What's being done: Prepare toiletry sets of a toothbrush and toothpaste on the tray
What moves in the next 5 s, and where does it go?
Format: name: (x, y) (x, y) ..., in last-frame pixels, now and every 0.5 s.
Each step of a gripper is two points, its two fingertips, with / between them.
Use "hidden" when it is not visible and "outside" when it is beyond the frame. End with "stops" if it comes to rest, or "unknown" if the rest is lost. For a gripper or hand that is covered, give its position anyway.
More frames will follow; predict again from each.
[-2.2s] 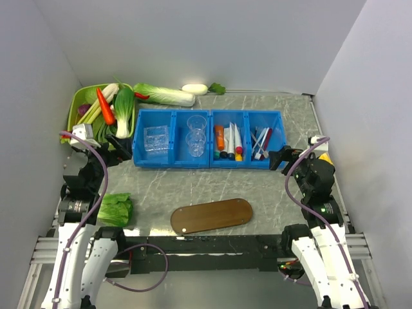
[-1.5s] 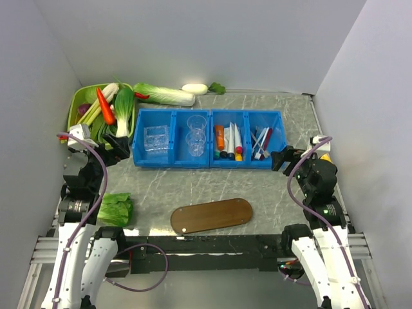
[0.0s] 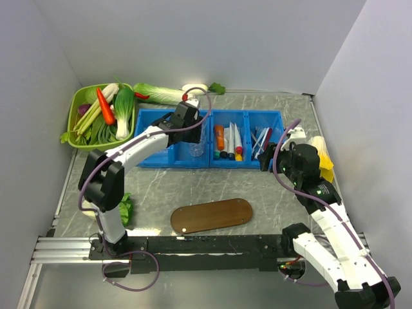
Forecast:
clear plastic cup: (196, 144) (196, 144) (195, 142) (193, 140) (184, 132) (179, 130) (178, 130) (177, 129) (176, 128) (178, 125) (201, 144)
robot's left gripper: (184, 135)/(198, 138) (183, 139)/(191, 140) (188, 139)/(188, 139) (184, 134)/(184, 134) (173, 129)/(173, 129) (168, 127)/(168, 127) (167, 126)/(167, 126) (166, 126)/(166, 126) (165, 125)/(165, 125) (161, 118)/(161, 118) (193, 136)/(193, 136)
robot's right gripper: (258, 156)/(273, 154) (257, 156)/(273, 155) (254, 160)/(270, 157) (243, 167)/(256, 161) (213, 226)/(221, 218) (189, 244)/(197, 237) (186, 246)/(196, 239) (190, 241)/(200, 233) (190, 236)/(200, 227) (192, 209)/(205, 198) (229, 164)/(244, 158)

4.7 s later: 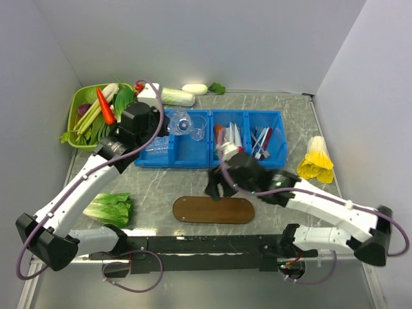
clear plastic cup: (180, 123) (211, 153) (216, 161) (217, 166) (224, 167) (240, 190) (241, 200) (240, 205) stops
robot's left gripper: (168, 119)/(168, 119) (203, 145)/(203, 145) (209, 155)/(209, 155) (209, 157)/(209, 157) (194, 146)/(213, 158) (151, 133)/(172, 135) (145, 130)/(166, 131) stops
robot's right gripper: (206, 192)/(219, 184) (232, 160)/(247, 155) (226, 160)/(240, 157) (224, 162)/(229, 161) (234, 163)/(234, 163) (252, 185)/(252, 185) (251, 197)/(251, 197) (252, 200)/(252, 200) (253, 202)/(253, 202) (252, 201)/(253, 201) (248, 202)/(256, 201)

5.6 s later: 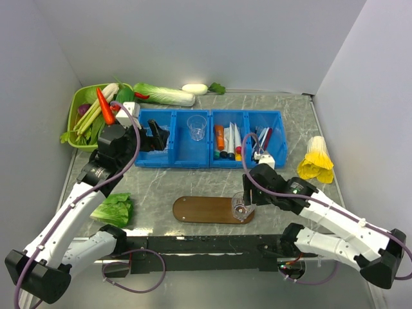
clear rectangular toothbrush holder: (156, 139) (156, 139) (156, 139) (156, 139) (156, 139) (156, 140) (156, 133) (153, 129) (172, 142) (199, 173) (208, 200)
robot's left gripper: (147, 130)/(168, 132) (151, 139)/(168, 137) (154, 136)/(164, 135) (150, 138)/(157, 136) (153, 141)/(159, 140) (156, 140)/(156, 140) (156, 135)/(156, 135) (150, 132)/(150, 132) (157, 136)/(157, 136) (195, 177)/(195, 177) (202, 197)/(203, 197)
robot's right gripper: (245, 197)/(261, 196) (244, 187)/(260, 185) (246, 187)/(261, 185) (250, 185)/(265, 184) (250, 185)/(264, 184) (250, 186)/(264, 185) (249, 185)/(263, 184) (242, 172)/(258, 170) (235, 167)/(251, 164) (219, 167)/(233, 163) (244, 155)/(263, 154)

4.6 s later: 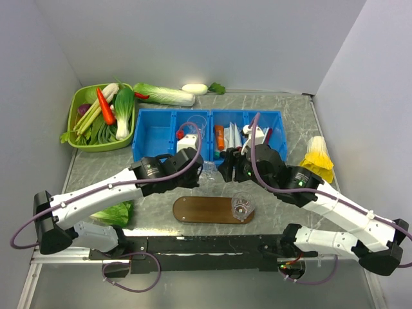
clear rectangular toothbrush holder: (202, 177) (209, 203) (212, 210) (213, 209) (214, 208) (215, 207) stops
robot's left gripper: (196, 178)/(196, 178) (203, 199)/(203, 199) (208, 208)/(208, 208) (211, 209)/(211, 209) (211, 208)/(212, 208) (214, 207)/(215, 207) (216, 207)/(216, 207) (218, 207)/(219, 207) (215, 207)/(220, 207) (213, 207)/(220, 207) (213, 201)/(221, 201)
robot's right gripper: (219, 167)/(234, 163) (246, 154)/(265, 154) (256, 152)/(276, 153) (256, 155)/(276, 155) (256, 156)/(275, 157) stops

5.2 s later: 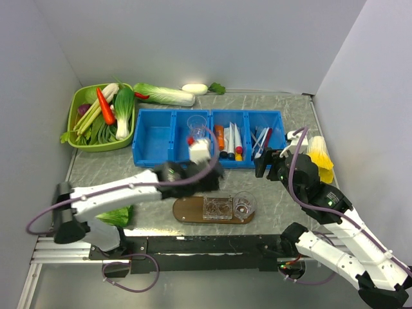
clear plastic cup: (196, 127) (196, 127) (196, 127) (196, 127) (196, 128) (196, 129) (195, 130) (191, 128) (182, 156) (172, 197) (178, 200)
robot's left gripper: (207, 181)/(217, 181) (177, 108)/(185, 106) (181, 116)/(186, 115) (186, 119)/(191, 119) (185, 122)/(189, 122) (187, 127)/(188, 127) (187, 127)/(187, 127) (180, 118)/(180, 118) (163, 166)/(164, 166) (160, 195)/(161, 195) (175, 201)/(176, 201)
robot's right gripper: (256, 159)/(275, 159) (256, 163)/(276, 162) (256, 167)/(276, 166) (255, 167)/(275, 166) stops

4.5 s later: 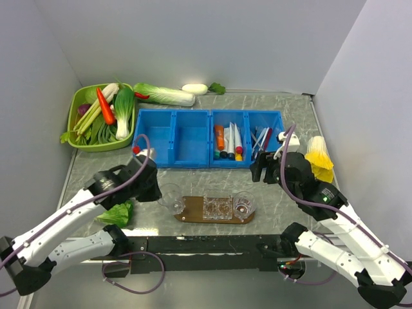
clear plastic cup: (171, 199) (178, 200) (186, 202) (188, 201) stops
robot's left gripper: (160, 195)/(161, 195) (175, 201)/(176, 201) (178, 198)/(178, 198) (177, 196)/(178, 196) (178, 195)/(179, 195) (179, 196)/(180, 196) (179, 197)/(180, 197) (177, 198)/(183, 199) (175, 194)/(184, 195) (167, 167)/(182, 168) (157, 129)/(172, 129)
robot's right gripper: (252, 165)/(271, 164) (253, 166)/(272, 165) (254, 167)/(274, 166) (255, 167)/(274, 166) (255, 167)/(274, 166) (255, 167)/(274, 166) (254, 167)/(274, 166) (254, 167)/(275, 166) (254, 167)/(274, 166) (252, 168)/(271, 167) (237, 155)/(254, 152)

